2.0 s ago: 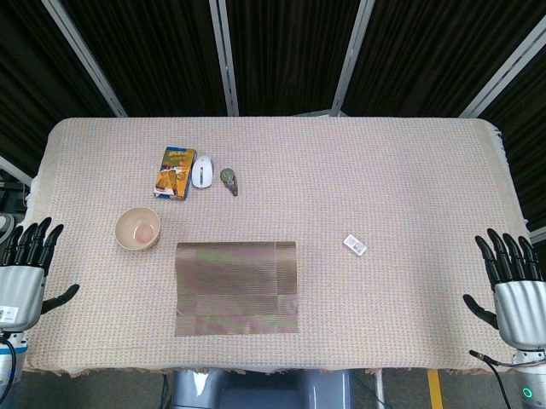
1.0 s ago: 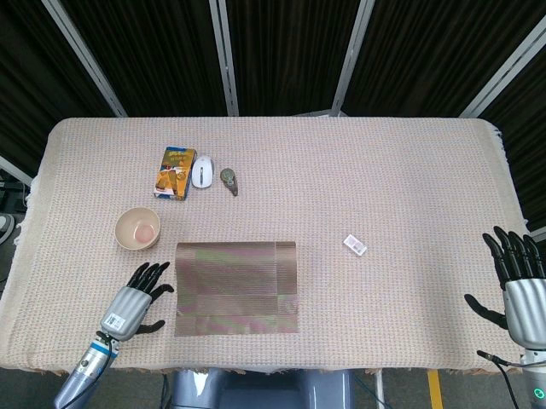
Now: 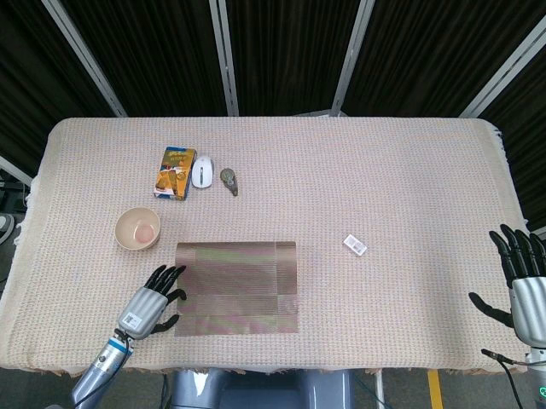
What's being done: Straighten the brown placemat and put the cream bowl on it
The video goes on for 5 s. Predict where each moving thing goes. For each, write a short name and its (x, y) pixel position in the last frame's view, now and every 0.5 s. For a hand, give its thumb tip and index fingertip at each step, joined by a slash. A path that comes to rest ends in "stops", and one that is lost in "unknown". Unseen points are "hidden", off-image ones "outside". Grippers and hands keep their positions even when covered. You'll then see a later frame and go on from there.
brown placemat: (236, 289) (237, 288) (238, 287) (239, 286) (238, 284) (237, 273) (235, 252) stops
left robot hand: (177, 316)/(185, 299) (179, 313)/(186, 300) (180, 308)/(186, 301) (185, 303)/(189, 298) (196, 263)/(199, 259) (187, 210)/(188, 205) (163, 197)/(158, 167) (121, 220)/(107, 165) (68, 258)/(42, 197) (66, 267)/(43, 205) (67, 269)/(45, 208)
right robot hand: (470, 294)/(491, 232) (470, 294)/(491, 232) (471, 294)/(492, 232) (471, 294)/(492, 232) (473, 290)/(495, 229) (473, 286)/(492, 225) (461, 288)/(473, 228) (424, 305)/(418, 247) (368, 325)/(337, 281) (299, 323)/(275, 304) (281, 319)/(257, 304)

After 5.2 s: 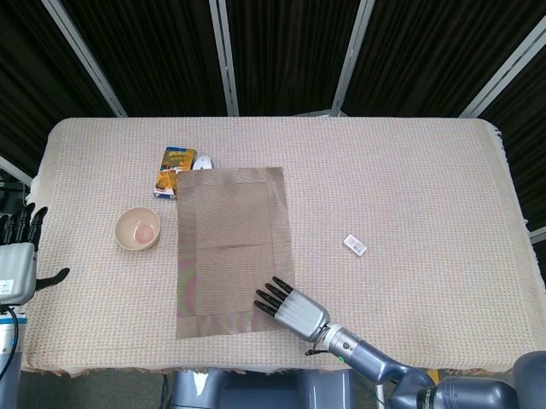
brown placemat: (235, 253) (235, 253) (235, 252) (236, 255) (246, 263) (271, 263) (293, 241) (300, 234) stops
left robot hand: (68, 269)/(46, 208) (70, 269)/(48, 208) (71, 270)/(50, 208) (71, 270)/(51, 208) (71, 270)/(52, 209) (71, 270)/(52, 209) (70, 270)/(52, 210) (95, 272)/(87, 213) (139, 274)/(145, 225) (188, 275)/(204, 244) (207, 268)/(218, 247)
right robot hand: (278, 317)/(254, 302) (270, 313)/(249, 298) (264, 308)/(245, 293) (261, 311)/(250, 302) (282, 314)/(277, 310) (327, 291)/(317, 286) (348, 243)/(330, 237) (379, 237)/(355, 213) (412, 258)/(398, 211) (431, 286)/(445, 227) (434, 283)/(454, 225)

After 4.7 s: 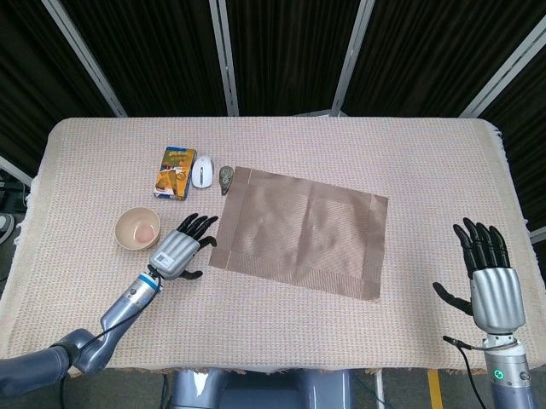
brown placemat: (302, 233) (302, 233) (302, 233) (302, 233) (301, 234) (303, 236) (288, 260) (271, 282) (261, 286) (257, 287) (256, 287)
left robot hand: (201, 273)/(215, 245) (210, 266)/(220, 248) (214, 264)/(224, 252) (218, 263)/(226, 255) (223, 264)/(225, 261) (224, 269)/(226, 267) (221, 313)/(224, 310) (207, 341)/(211, 338) (182, 334)/(185, 330) (164, 345)/(191, 302) (128, 289)/(144, 240)

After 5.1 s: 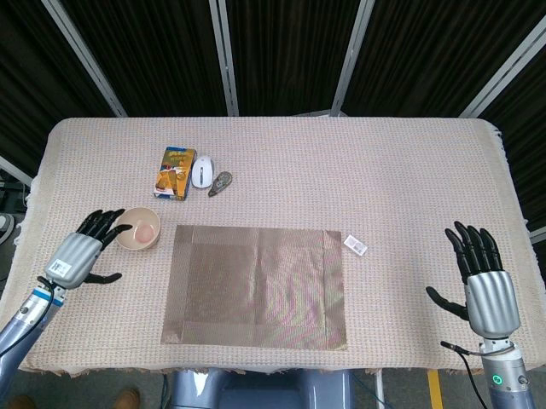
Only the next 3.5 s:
cream bowl: (137, 228) (137, 228) (139, 228) (153, 228) (230, 269) (244, 276) stops
left robot hand: (120, 274)/(131, 227) (128, 262)/(136, 229) (135, 251)/(138, 241) (147, 253)/(147, 248) (214, 291)/(218, 285) (227, 297)/(230, 291) (197, 288)/(218, 242) (155, 269)/(159, 211)
right robot hand: (427, 288)/(446, 230) (429, 287)/(448, 228) (431, 285)/(451, 227) (430, 285)/(451, 226) (437, 283)/(459, 224) (441, 281)/(467, 222) (442, 285)/(466, 226) (444, 291)/(465, 229)

